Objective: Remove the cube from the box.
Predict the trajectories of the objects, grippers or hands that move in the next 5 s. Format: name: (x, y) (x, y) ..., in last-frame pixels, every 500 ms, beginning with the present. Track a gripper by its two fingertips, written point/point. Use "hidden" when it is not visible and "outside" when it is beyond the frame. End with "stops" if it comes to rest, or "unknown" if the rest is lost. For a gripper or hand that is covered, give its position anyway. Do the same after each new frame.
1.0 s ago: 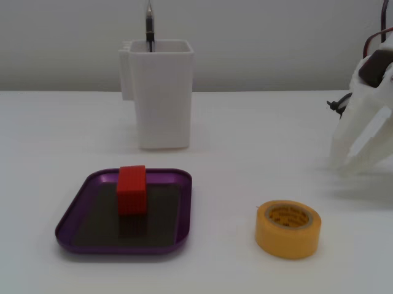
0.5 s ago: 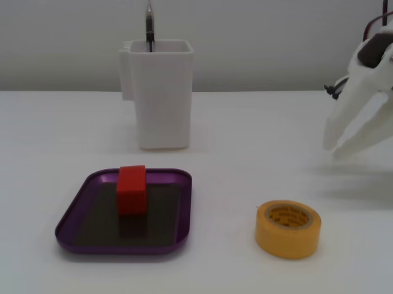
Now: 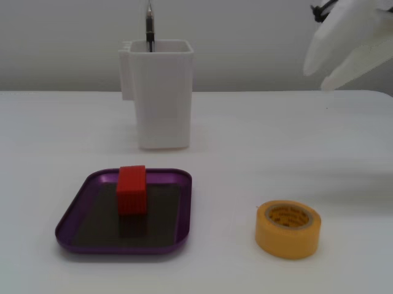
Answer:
red block: (132, 190) (132, 190) (132, 190) (132, 190) (132, 190) (133, 190) (144, 153) (191, 24) (237, 87) (275, 141) (279, 159)
white robot gripper: (307, 73)/(324, 88) (181, 96)/(217, 110) (120, 175)/(169, 175) (106, 200)/(155, 199) (112, 189)/(158, 190) (113, 190)/(158, 190) (120, 160)/(162, 157) (171, 28)/(206, 36) (217, 91)/(251, 93) (255, 146)/(289, 143) (260, 161)/(293, 159)

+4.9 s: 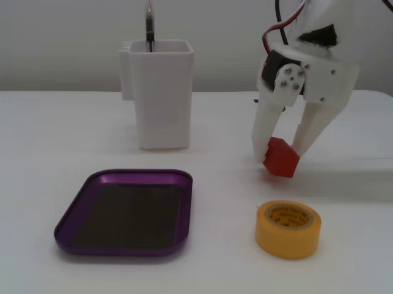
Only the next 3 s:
red block: (281, 157) (274, 167) (263, 170) stops
white robot gripper: (260, 162)/(294, 158) (258, 160)/(290, 161) (244, 97)/(273, 109) (294, 33)/(313, 62) (300, 102)/(322, 123) (310, 146)/(327, 160) (321, 153)/(328, 160)

